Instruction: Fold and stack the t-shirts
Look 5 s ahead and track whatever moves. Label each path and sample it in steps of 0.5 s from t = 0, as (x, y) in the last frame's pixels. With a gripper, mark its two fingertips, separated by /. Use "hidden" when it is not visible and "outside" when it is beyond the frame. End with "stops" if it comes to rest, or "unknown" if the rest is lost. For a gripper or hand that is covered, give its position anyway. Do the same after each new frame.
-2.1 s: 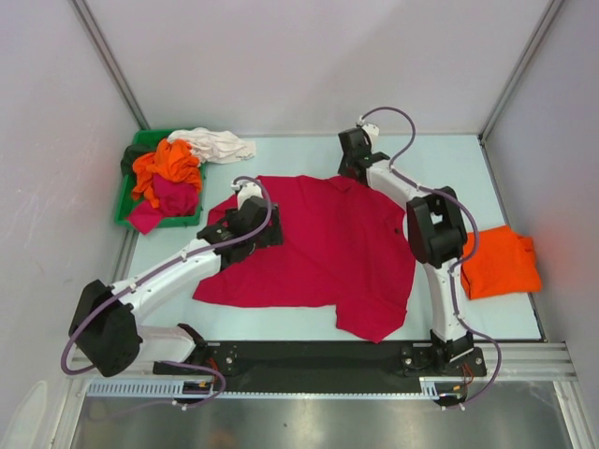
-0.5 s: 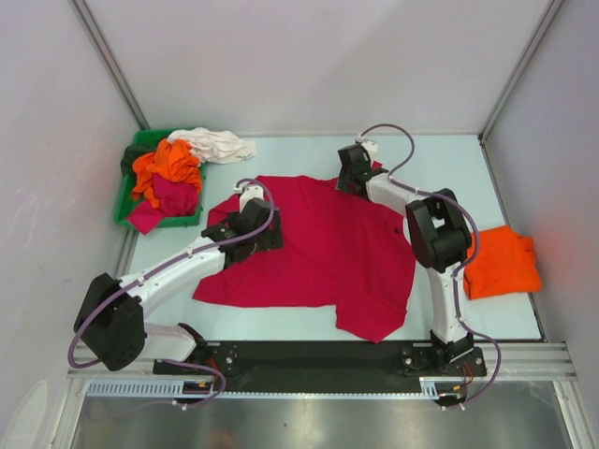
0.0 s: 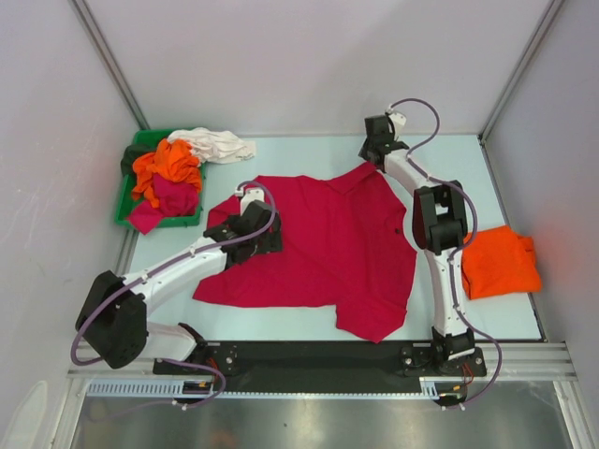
robot's left gripper: (249, 243)/(275, 241) (248, 246)/(275, 244) (249, 247)/(275, 245) (248, 247)/(274, 245) (238, 238)/(264, 233) (224, 226)/(246, 216) (235, 209)/(253, 200) (242, 212)/(256, 205) (248, 208)/(248, 208) (240, 183)/(240, 183) (230, 177)/(230, 177)
robot's right gripper: (368, 154)/(376, 157) (369, 161)/(381, 166) (373, 166)/(386, 172) (380, 169)/(380, 169) (379, 162)/(379, 162) stops

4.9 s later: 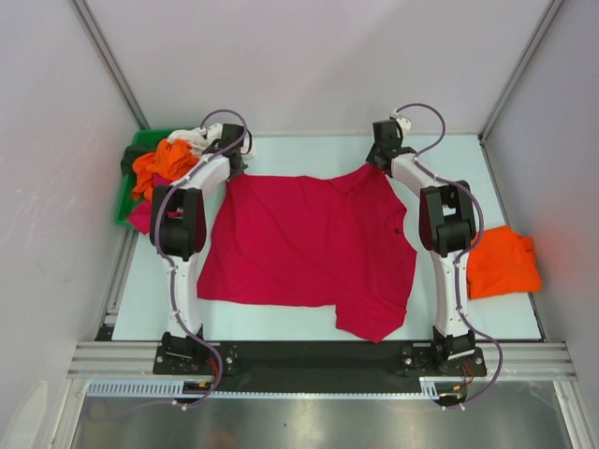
robot's left gripper: (232, 174)/(232, 174) (214, 181)/(215, 180) (206, 181)/(219, 172) (210, 184)/(223, 175) (244, 200)/(258, 194) (251, 218)/(264, 212) (253, 226)/(266, 220) stops
robot's right gripper: (376, 160)/(376, 160) (381, 165)/(381, 165) (394, 164)/(394, 164) (376, 138)/(395, 147) (362, 160)/(375, 164) (347, 175)/(360, 179) (345, 179)/(359, 183) (345, 185)/(358, 189) (348, 185)/(358, 189) (353, 182)/(353, 182) (351, 159)/(351, 159)

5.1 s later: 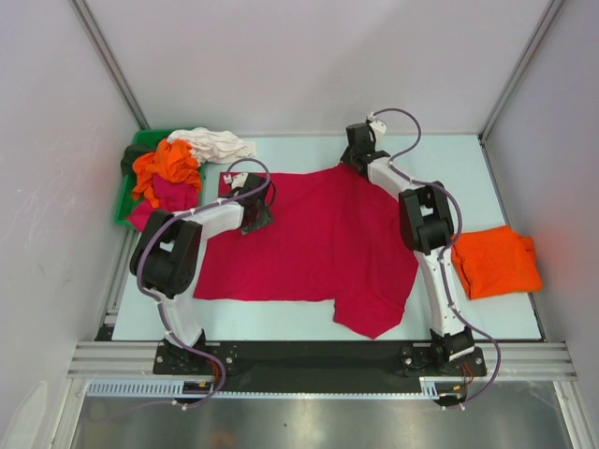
robot's left gripper: (253, 229)/(266, 223) (253, 230)/(266, 225) (255, 231)/(268, 226) (258, 238)/(271, 233) (257, 239)/(272, 234) (262, 225)/(276, 220) (263, 228)/(277, 223) (261, 213)/(275, 208) (249, 196)/(261, 191) (250, 196)/(262, 191) (245, 188)/(256, 183)
robot's right gripper: (350, 158)/(350, 158) (344, 153)/(363, 162) (354, 141)/(376, 151) (362, 161)/(363, 161) (362, 168)/(363, 168) (358, 160)/(360, 161) (350, 144)/(369, 154) (376, 134)/(380, 136) (381, 184)/(381, 184) (380, 193)/(380, 193) (387, 198)/(387, 198)

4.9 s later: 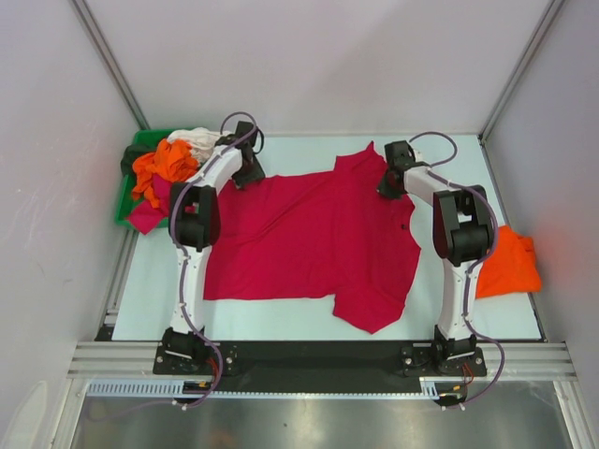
robot's left gripper: (246, 190)/(257, 184) (243, 184)/(254, 178) (235, 183)/(246, 176) (236, 158)/(248, 151) (240, 193)/(251, 188) (242, 199)/(252, 194) (245, 188)/(256, 184) (245, 187)/(256, 183) (245, 187)/(256, 183) (242, 174)/(255, 168) (239, 199)/(253, 193)
robot's right gripper: (385, 196)/(385, 196) (398, 201)/(398, 201) (396, 199)/(400, 201) (358, 179)/(369, 183) (330, 231)/(330, 231) (306, 255)/(306, 255) (297, 271)/(297, 271) (293, 280)/(293, 280) (290, 291)/(290, 291) (290, 235)/(309, 233) (339, 263)/(354, 264)

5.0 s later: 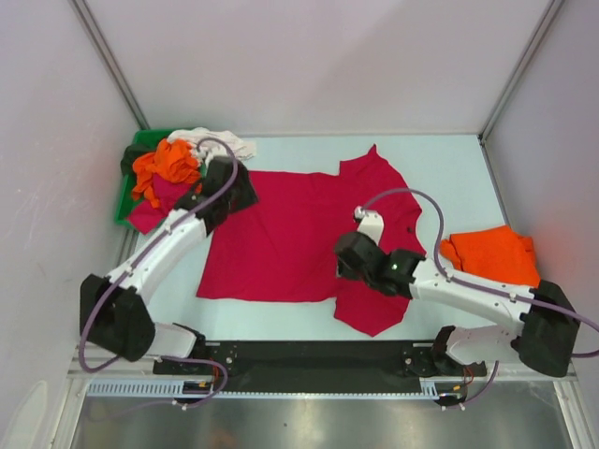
robot's left gripper: (239, 200)/(253, 194) (240, 241)/(254, 237) (244, 255)/(258, 252) (251, 262)/(266, 260) (253, 263)/(268, 262) (255, 265)/(269, 264) (256, 267)/(270, 266) stops
robot's right gripper: (339, 263)/(354, 264) (358, 295)/(372, 300) (367, 333)/(382, 337) (379, 333)/(393, 338) (361, 328)/(374, 333) (369, 334)/(382, 336) (371, 321)/(384, 326) (366, 306)/(377, 312) (374, 304)/(375, 304) (369, 294)/(369, 294) (376, 294)/(376, 294)

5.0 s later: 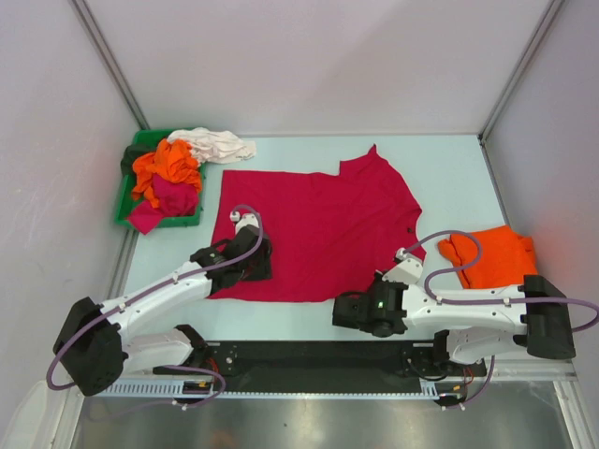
crimson t-shirt: (317, 238) (317, 238) (317, 237) (317, 237) (317, 237) (317, 237) (317, 235) (318, 229) (320, 220) stops
robot's left gripper: (255, 271)/(270, 270) (245, 269)/(261, 266) (216, 286)/(227, 278) (215, 294)/(224, 286) (215, 303)/(222, 297) (221, 295)/(222, 294) (220, 291)/(220, 291) (217, 276)/(217, 276) (208, 266)/(208, 266) (205, 263)/(205, 263) (211, 246)/(211, 246)
robot's right gripper: (375, 291)/(375, 291) (376, 299)/(376, 299) (383, 297)/(383, 297) (387, 293)/(387, 293) (387, 293)/(387, 293) (386, 293)/(386, 293) (384, 295)/(384, 295) (378, 281)/(378, 281) (410, 261)/(410, 261) (419, 262)/(419, 262) (421, 248)/(421, 248)

